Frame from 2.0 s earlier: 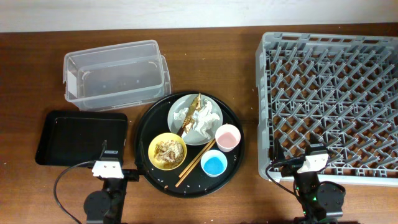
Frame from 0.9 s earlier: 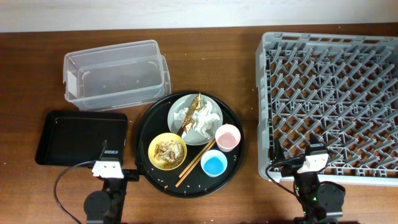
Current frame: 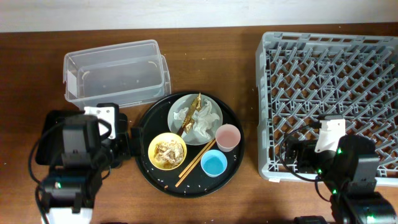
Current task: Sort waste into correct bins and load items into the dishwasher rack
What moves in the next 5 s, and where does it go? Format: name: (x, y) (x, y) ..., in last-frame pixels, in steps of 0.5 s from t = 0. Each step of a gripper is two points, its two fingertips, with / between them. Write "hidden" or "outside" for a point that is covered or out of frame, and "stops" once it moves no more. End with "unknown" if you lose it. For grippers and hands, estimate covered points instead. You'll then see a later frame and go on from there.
gold wrapper: (190, 115) (190, 115) (190, 96) (141, 85) (133, 83) stops
small crumpled white tissue: (183, 118) hidden (183, 118) (183, 118) (183, 118) (183, 119) (174, 116) (134, 93) (125, 90) stops
large crumpled white tissue: (206, 119) (206, 119) (206, 119) (206, 119) (206, 119) (206, 119) (206, 119) (206, 119) (205, 121) hidden (124, 82)
robot's left gripper: (108, 134)/(142, 132) (161, 107)/(187, 114) (188, 120)/(188, 120) (126, 65)/(132, 65) (118, 95)/(143, 95) (176, 106)/(195, 112) (183, 115)/(183, 115) (120, 65)/(139, 64) (197, 110)/(213, 117) (189, 108)/(189, 108) (112, 61)/(131, 60)

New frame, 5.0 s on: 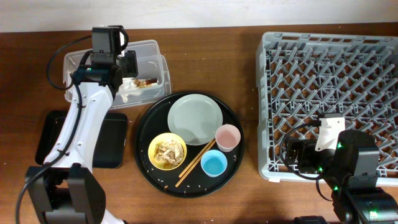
yellow bowl: (167, 151) (167, 151) (167, 151) (164, 148) (150, 143) (106, 131) (93, 117) (87, 116) (127, 121) (162, 146) (162, 147)
food scraps: (169, 153) (169, 153) (168, 153) (165, 150) (150, 146) (101, 137) (98, 144) stops
blue cup: (214, 164) (214, 164) (213, 164) (210, 167) (206, 168) stops
pink cup: (228, 138) (228, 138) (228, 139) (227, 143) stops
robot's left gripper: (112, 61)/(131, 60) (177, 126)/(192, 129) (182, 151)/(191, 152) (183, 153)/(184, 153) (168, 140)/(168, 140) (113, 125)/(113, 125) (87, 113)/(87, 113) (80, 114)/(80, 114) (131, 118)/(131, 118) (173, 148)/(181, 150) (191, 157)/(203, 162)

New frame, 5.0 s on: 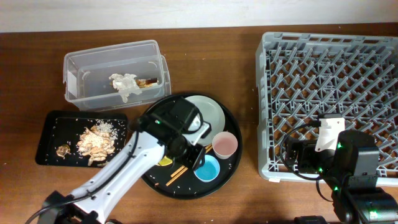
blue cup: (206, 168) (197, 169) (195, 183) (195, 179) (192, 172) (215, 118) (223, 123) (225, 126) (251, 115) (317, 131) (370, 143)
robot's left gripper: (191, 157)/(203, 162) (187, 157)/(187, 157) (180, 172)/(188, 173) (187, 179)/(192, 179) (197, 174)/(197, 174) (207, 121)/(207, 121) (212, 127)/(212, 127) (214, 129)/(214, 129) (165, 121)/(182, 123) (142, 126)/(164, 127) (141, 127)/(165, 127)
robot's right gripper: (285, 137)/(320, 136) (285, 138)/(320, 137) (285, 138)/(320, 137) (285, 139)/(320, 137) (285, 139)/(320, 137) (246, 134)/(265, 123) (234, 134)/(240, 118) (230, 134)/(233, 123) (255, 121)/(268, 117) (373, 127)/(389, 141) (358, 114)/(382, 140)

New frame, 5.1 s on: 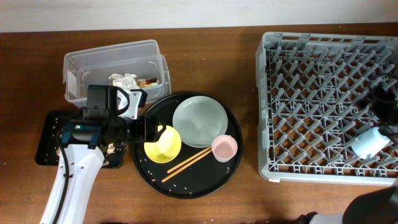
pink cup: (225, 148) (224, 149) (218, 133) (208, 99) (214, 103) (214, 103) (268, 108) (326, 112) (346, 121) (336, 128) (333, 125)
robot's left gripper: (141, 127)/(165, 127) (199, 131)/(219, 139) (213, 145)/(213, 145) (202, 99)/(202, 99) (207, 102)/(207, 102) (207, 101)/(207, 101) (207, 100)/(208, 101) (157, 127)/(170, 126) (141, 132)/(157, 131) (143, 133)/(159, 132) (115, 147)/(136, 139)
robot's right gripper: (355, 105)/(379, 129) (297, 102)/(327, 112) (297, 103)/(327, 113) (245, 106)/(255, 96) (216, 113)/(219, 99) (216, 112)/(218, 100) (217, 112)/(220, 104) (297, 103)/(313, 106) (339, 118)/(359, 127) (314, 110)/(338, 122) (204, 124)/(227, 115)

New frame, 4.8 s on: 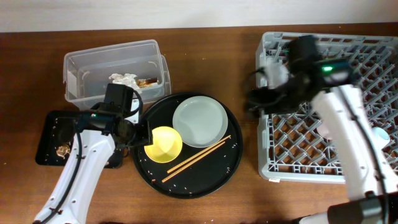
yellow bowl: (163, 144) (163, 144) (162, 152) (286, 52) hidden (381, 72) (365, 81) (359, 85) (359, 85) (359, 85) hidden
grey plate: (200, 121) (200, 121) (199, 121) (199, 121) (199, 121) (199, 121) (199, 121) (199, 121) (250, 80) (308, 51) (314, 69)
robot's left gripper: (133, 140)/(152, 137) (104, 151)/(127, 139) (104, 151)/(127, 139) (104, 150)/(127, 139) (104, 150)/(127, 139) (104, 148)/(127, 137) stops
robot's right gripper: (243, 111)/(268, 107) (173, 147)/(187, 141) (180, 148)/(180, 148) (320, 60)/(321, 60) outside (377, 85)/(377, 85) (280, 72)/(299, 75) (217, 123)/(231, 123) (228, 109)/(228, 109) (369, 55)/(369, 56) (324, 76)/(330, 77)

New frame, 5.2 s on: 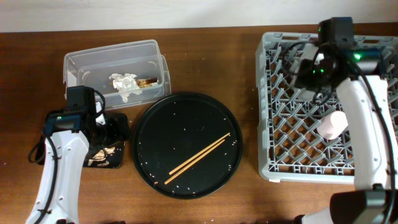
wooden chopstick: (200, 153) (200, 153) (200, 153) (200, 153) (201, 152) (201, 151) (203, 150) (207, 151) (211, 152) (243, 133) (281, 110)
wooden chopstick: (195, 162) (195, 162) (195, 162) (195, 162) (215, 160) (235, 158) (251, 157) stops
round black tray: (187, 146) (187, 146) (187, 146) (187, 146) (187, 150) (187, 154) stops
robot's right gripper: (301, 79)/(319, 83) (198, 149)/(214, 150) (201, 155)/(216, 156) (202, 155)/(210, 155) (209, 150)/(209, 151) (255, 97)/(255, 97) (250, 114)/(258, 113) (197, 153)/(213, 150) (211, 157)/(214, 156) (244, 116)/(244, 116) (272, 118)/(280, 118)

